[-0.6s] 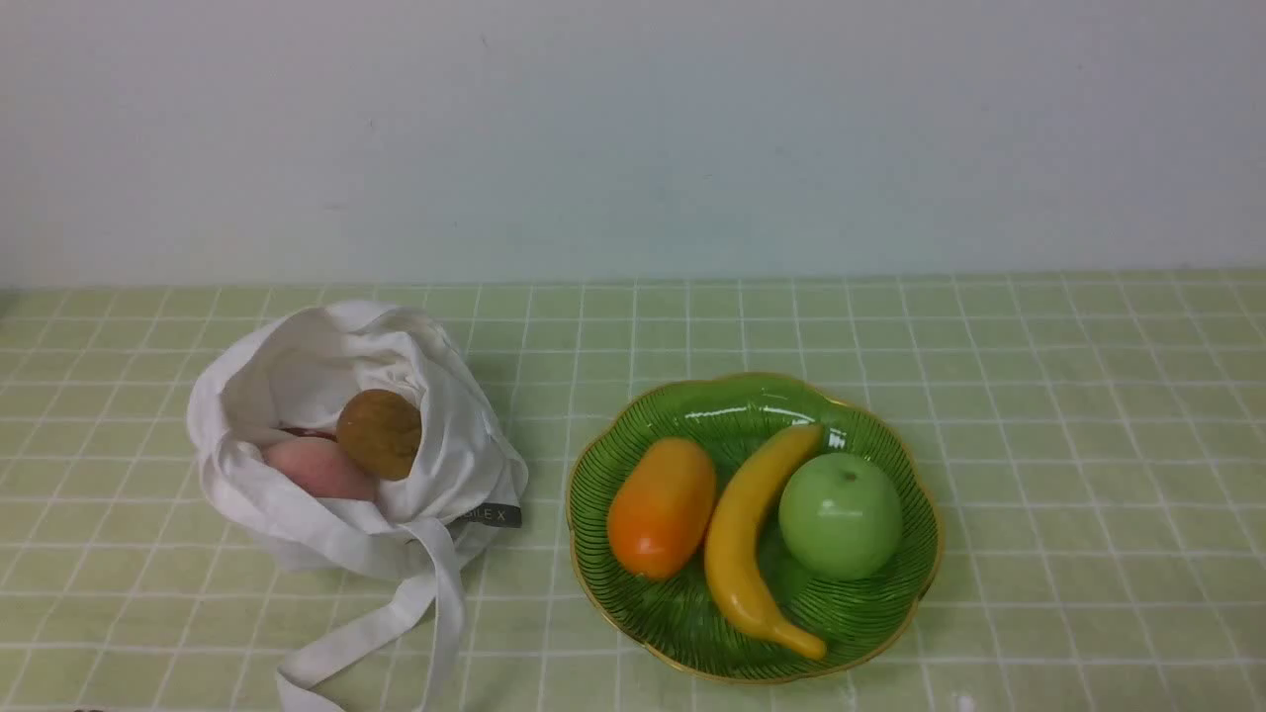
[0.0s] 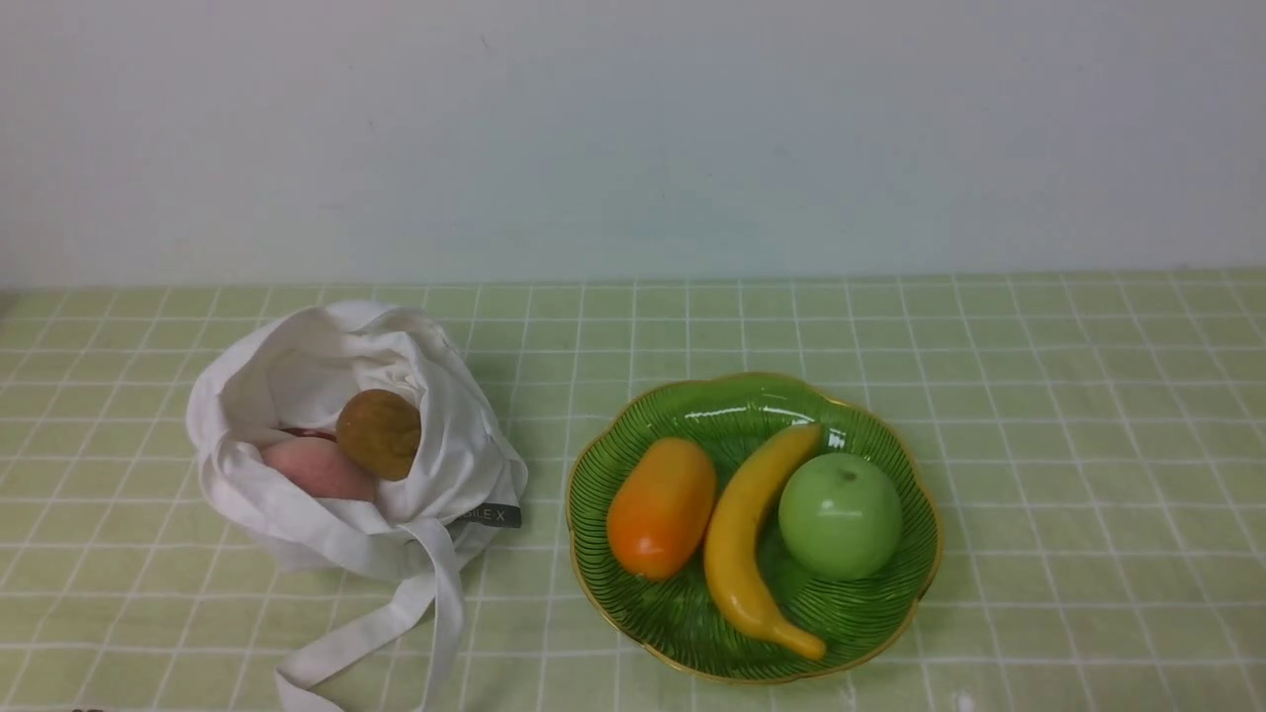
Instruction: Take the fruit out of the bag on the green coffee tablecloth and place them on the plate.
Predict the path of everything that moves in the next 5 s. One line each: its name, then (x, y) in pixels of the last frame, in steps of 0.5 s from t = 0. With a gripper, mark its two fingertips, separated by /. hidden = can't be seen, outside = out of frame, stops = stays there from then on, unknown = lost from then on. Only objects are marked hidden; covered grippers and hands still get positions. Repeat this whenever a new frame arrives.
brown kiwi: (380, 433) (380, 433) (380, 433) (379, 433) (378, 433) (373, 436) (358, 434) (338, 425) (318, 446) (299, 467) (286, 488)
white cloth bag: (356, 445) (356, 445) (356, 445) (356, 445) (356, 445) (355, 448) (352, 454) (351, 459) (344, 472) (338, 484) (335, 501)
pink peach: (316, 479) (316, 479) (316, 479) (316, 479) (316, 479) (315, 480) (310, 488) (307, 500) (297, 517) (287, 535) (286, 558)
robot's left gripper: outside outside (72, 483)/(72, 483) (323, 414)/(323, 414) (344, 370)/(389, 389) (349, 412)/(420, 442) (343, 408)/(395, 431) (326, 401)/(377, 428) (306, 425)/(357, 454) (278, 434)/(330, 466) (251, 455)/(305, 493)

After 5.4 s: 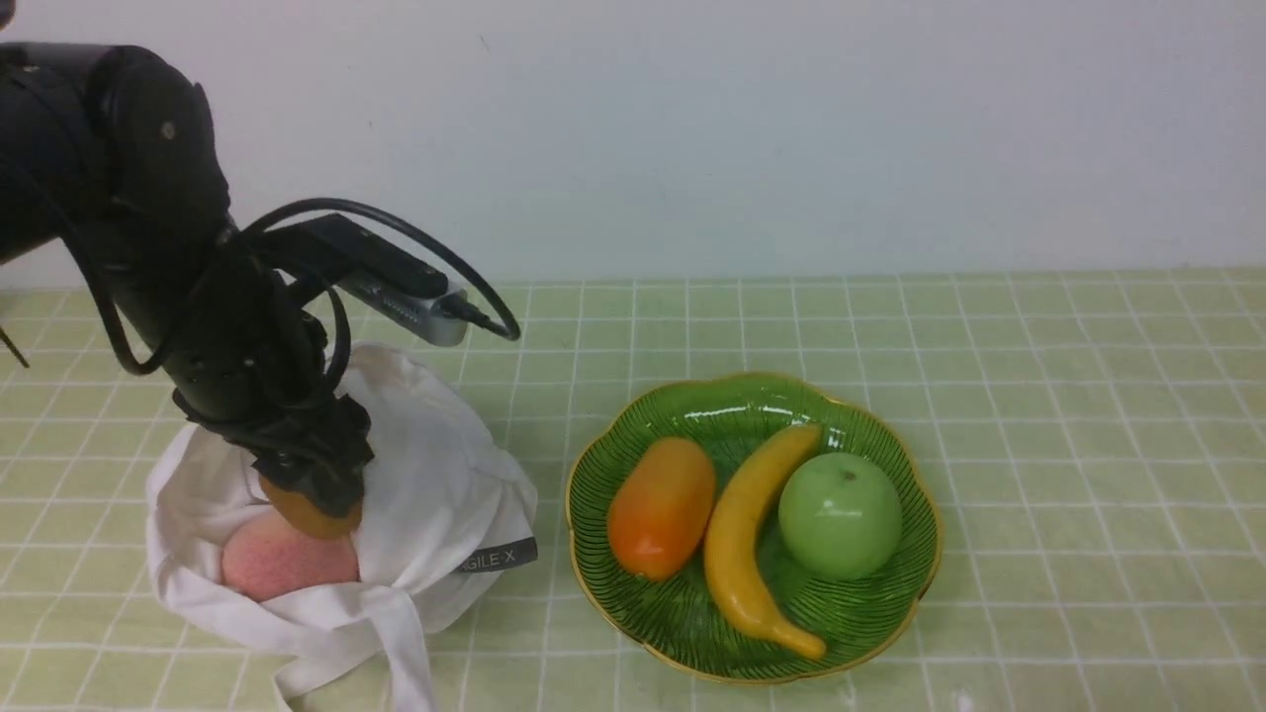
brown kiwi: (313, 492) (554, 413) (771, 542) (819, 600) stops
pink peach: (289, 558) (314, 564) stops
robot's left gripper: (290, 460)/(338, 499) (524, 371)/(575, 426) (757, 526)/(811, 568) (775, 545)/(858, 608) (666, 350)/(667, 350) (497, 383)/(497, 383) (266, 357)/(266, 357) (10, 462)/(10, 462) outside stops

